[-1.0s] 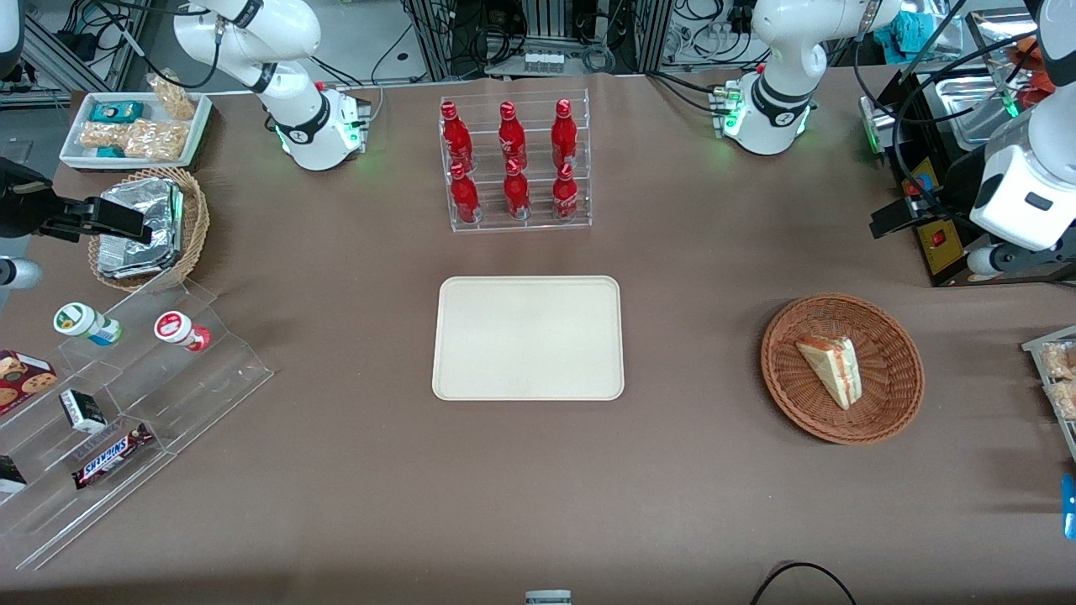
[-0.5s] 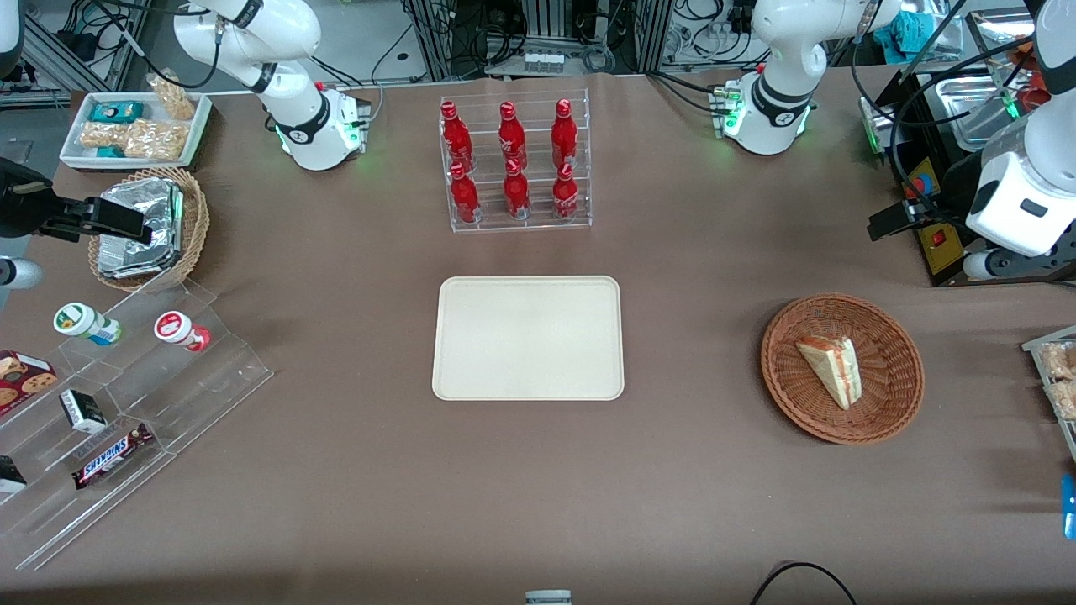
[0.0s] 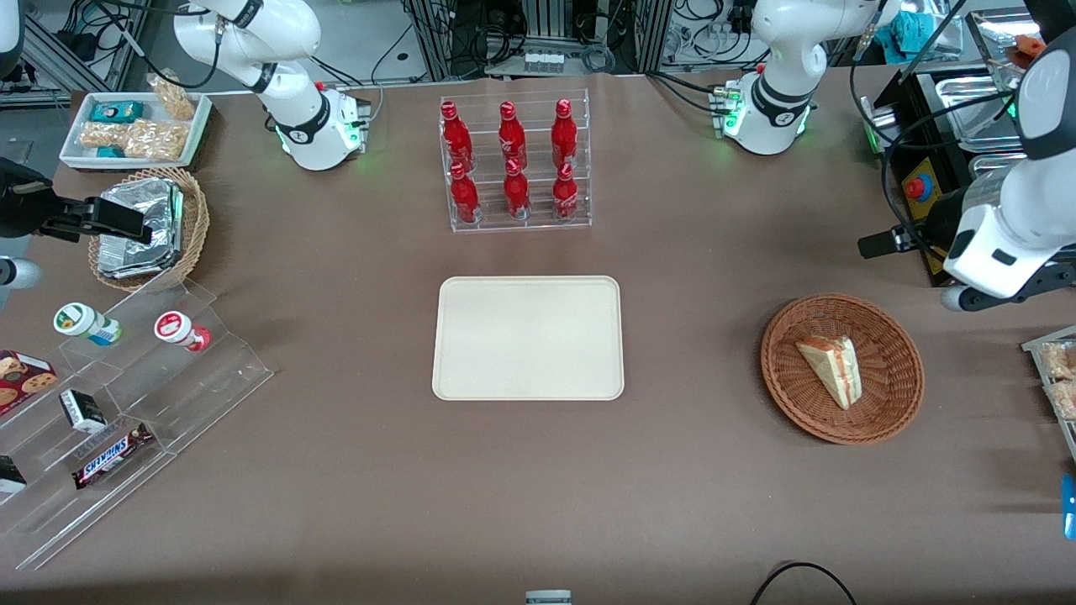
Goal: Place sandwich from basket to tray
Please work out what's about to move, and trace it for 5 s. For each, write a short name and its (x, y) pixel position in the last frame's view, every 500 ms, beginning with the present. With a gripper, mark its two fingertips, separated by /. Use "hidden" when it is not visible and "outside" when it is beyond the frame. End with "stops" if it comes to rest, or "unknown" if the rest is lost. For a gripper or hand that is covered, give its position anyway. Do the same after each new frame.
wrapped triangular sandwich: (832, 368) (832, 368) (832, 368) (832, 368) (832, 368) (830, 361) (781, 339) (669, 319) (575, 315) (537, 308) (535, 311)
gripper: (864, 248)/(924, 231) (842, 301)/(893, 284) (840, 336)/(882, 317) (825, 364)/(863, 342) (814, 367)/(849, 346) (821, 361)/(834, 353) (792, 319)/(802, 315) (634, 286)/(642, 285) (555, 296)/(562, 296) (532, 289)/(541, 288) (524, 293)/(549, 291)

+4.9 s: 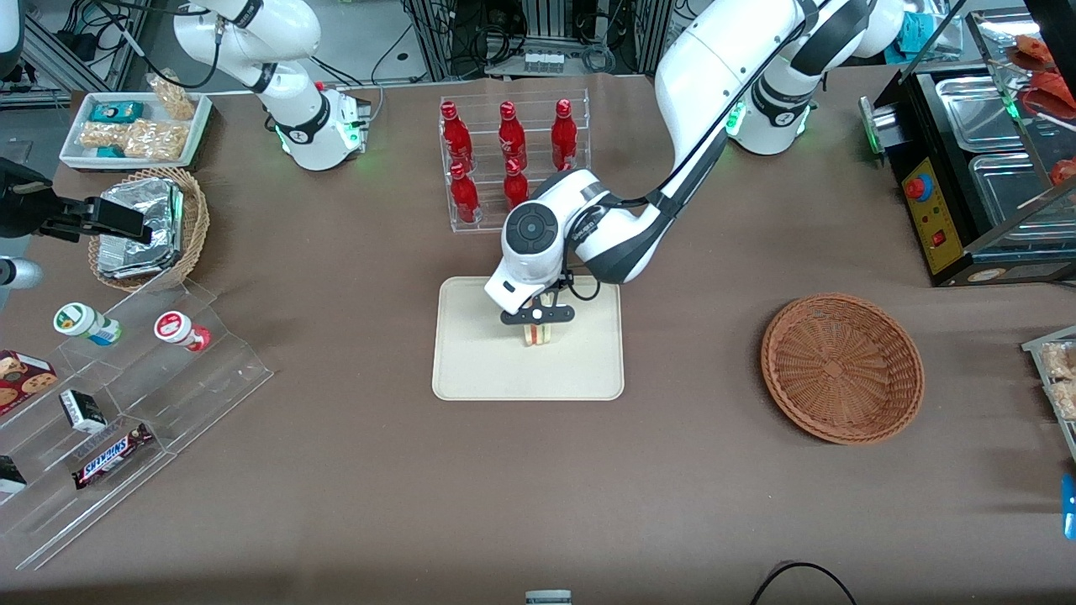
gripper: (528, 293)/(545, 291) (514, 294)/(558, 291) (552, 302)/(600, 294) (699, 271)/(756, 263) (850, 217)/(911, 210) (878, 177)/(946, 169) (875, 196)/(941, 185) (866, 212)/(931, 199) (860, 208)/(924, 194) (860, 209)/(922, 193) (863, 217)/(924, 197)

